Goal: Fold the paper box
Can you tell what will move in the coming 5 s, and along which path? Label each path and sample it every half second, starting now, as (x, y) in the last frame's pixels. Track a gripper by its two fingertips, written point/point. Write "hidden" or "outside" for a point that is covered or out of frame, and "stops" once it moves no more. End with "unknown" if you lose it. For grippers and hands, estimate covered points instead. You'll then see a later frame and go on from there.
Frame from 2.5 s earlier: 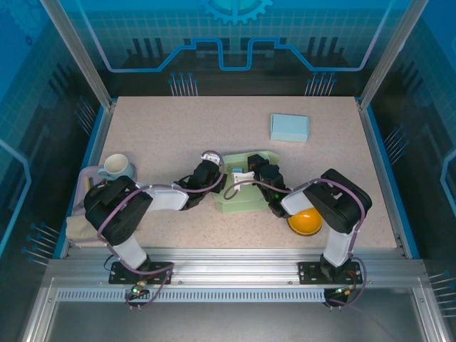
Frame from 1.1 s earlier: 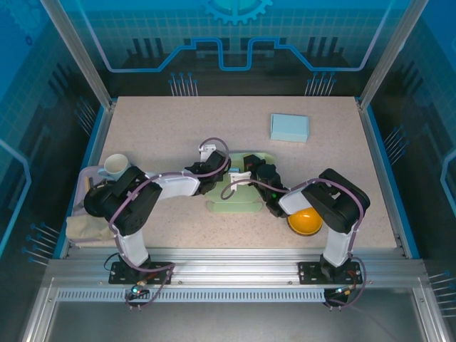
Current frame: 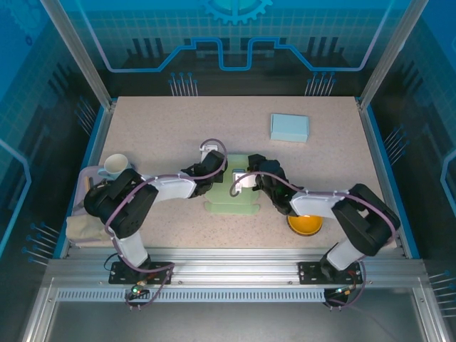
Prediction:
robot's left gripper: (208, 166)/(214, 167) (208, 166)/(212, 167) (205, 173)/(209, 173) stops
robot's right gripper: (249, 167)/(250, 158) (256, 156)/(265, 145) (257, 152)/(269, 151) (247, 159)/(258, 160) (242, 159)/(253, 161) (234, 158)/(244, 162) (248, 163)/(257, 165) (252, 176)/(260, 177) (250, 173)/(260, 174) (241, 174)/(249, 174) (235, 174)/(244, 174)

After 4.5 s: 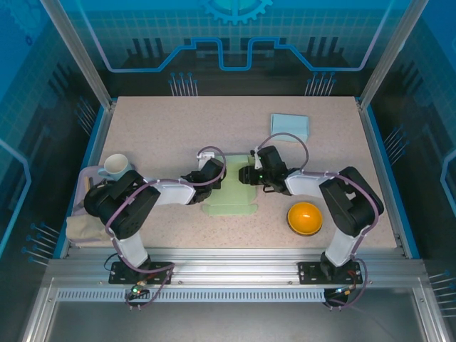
robot's right gripper: (241, 174)/(249, 174) (235, 174)/(244, 174) (254, 163)/(264, 159) (290, 157)/(300, 151) (271, 167)/(278, 158) (265, 169)/(271, 160) (258, 168)/(263, 159) (257, 165)/(263, 157) (248, 169)/(254, 160) (243, 165)/(250, 158) (241, 161)/(248, 155)

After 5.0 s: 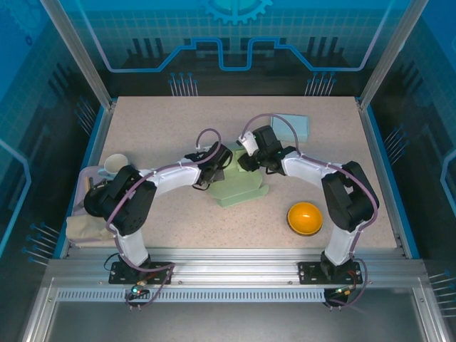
green paper box: (235, 177) (237, 177) (240, 176) (242, 177) (238, 177) (232, 177) (219, 181) (201, 186) (211, 179) stops
robot's left gripper: (210, 174)/(211, 174) (211, 179)/(212, 179) (214, 179)/(215, 178) (211, 180)/(212, 180) (213, 179)/(214, 178) (211, 171)/(212, 171) (213, 156)/(215, 158) (214, 166)/(213, 169) (231, 146)/(222, 163) (235, 142)/(228, 167) (227, 122)/(239, 146)
robot's right gripper: (241, 160)/(248, 155) (245, 159)/(248, 157) (249, 156)/(255, 153) (246, 161)/(251, 159) (249, 160)/(259, 156) (253, 149)/(266, 144) (286, 153)/(300, 150) (294, 159)/(310, 155) (297, 164)/(314, 159) (294, 165)/(311, 161) (295, 161)/(322, 157)

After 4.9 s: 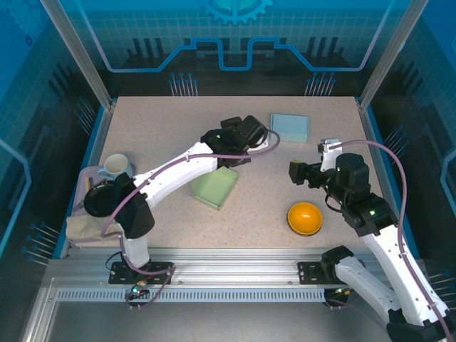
green paper box: (213, 178) (213, 178) (213, 178) (212, 177) (219, 169) (221, 168) (221, 169) (223, 172) stops
robot's left gripper: (233, 126)/(239, 152) (169, 151)/(197, 153) (185, 195)/(208, 188) (175, 177)/(197, 173) (199, 143)/(221, 146) (179, 155)/(201, 150) (191, 177)/(208, 169) (198, 155)/(216, 147) (194, 161)/(213, 156) (194, 159)/(208, 163) (190, 159)/(200, 162)
robot's right gripper: (294, 162)/(321, 158) (289, 158)/(315, 156) (266, 161)/(291, 156) (263, 160)/(289, 154) (250, 156)/(274, 148) (236, 143)/(258, 132) (215, 139)/(233, 130) (224, 157)/(244, 153) (244, 165)/(267, 158) (245, 181)/(267, 172) (244, 181)/(265, 173)

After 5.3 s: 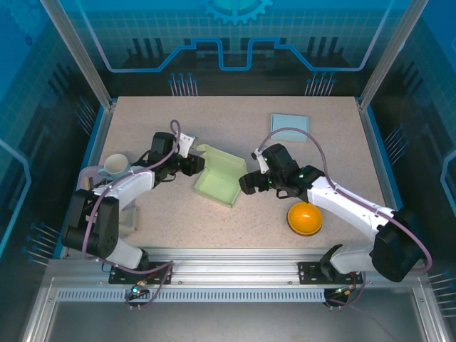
green paper box: (221, 175) (226, 177) (227, 173) (229, 168) (230, 164) (231, 167) (234, 166) (237, 164) (241, 169) (246, 173) (250, 175)
robot's left gripper: (196, 159)/(204, 162) (203, 160)/(207, 161) (213, 164)/(214, 164) (204, 161)/(206, 161) (203, 164)/(204, 164) (204, 165)/(206, 166) (206, 163)/(207, 164) (210, 163)/(211, 163) (214, 163)/(215, 163) (224, 175)/(226, 175) (224, 167)/(226, 168)
robot's right gripper: (244, 181)/(265, 173) (240, 182)/(259, 174) (236, 179)/(256, 177) (238, 174)/(261, 172) (238, 163)/(260, 152) (245, 157)/(259, 143) (239, 160)/(253, 151) (236, 156)/(253, 154) (234, 166)/(251, 164) (243, 177)/(260, 172) (260, 168)/(282, 163)

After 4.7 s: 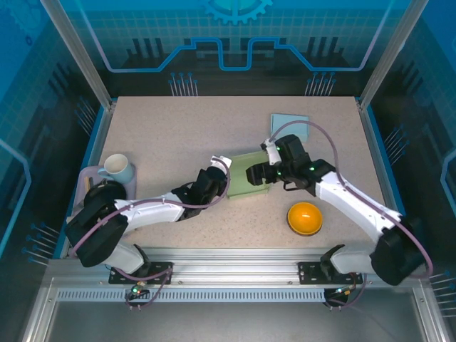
green paper box: (247, 174) (250, 172) (251, 169) (252, 168) (252, 169) (248, 171) (244, 176) (244, 182) stops
robot's left gripper: (220, 171)/(222, 171) (227, 168)/(228, 169) (226, 163)/(227, 165) (226, 163)/(227, 164) (227, 158)/(228, 159) (227, 154)/(229, 155) (221, 169)/(223, 169) (215, 179)/(228, 183) (205, 188)/(220, 191) (198, 194)/(214, 194) (214, 187)/(230, 183)
robot's right gripper: (249, 174)/(268, 168) (264, 158)/(287, 157) (255, 153)/(278, 155) (270, 131)/(295, 135) (255, 148)/(274, 157) (251, 150)/(267, 166) (244, 158)/(261, 171) (246, 172)/(266, 182) (247, 182)/(270, 187) (249, 187)/(273, 188) (247, 182)/(271, 180)

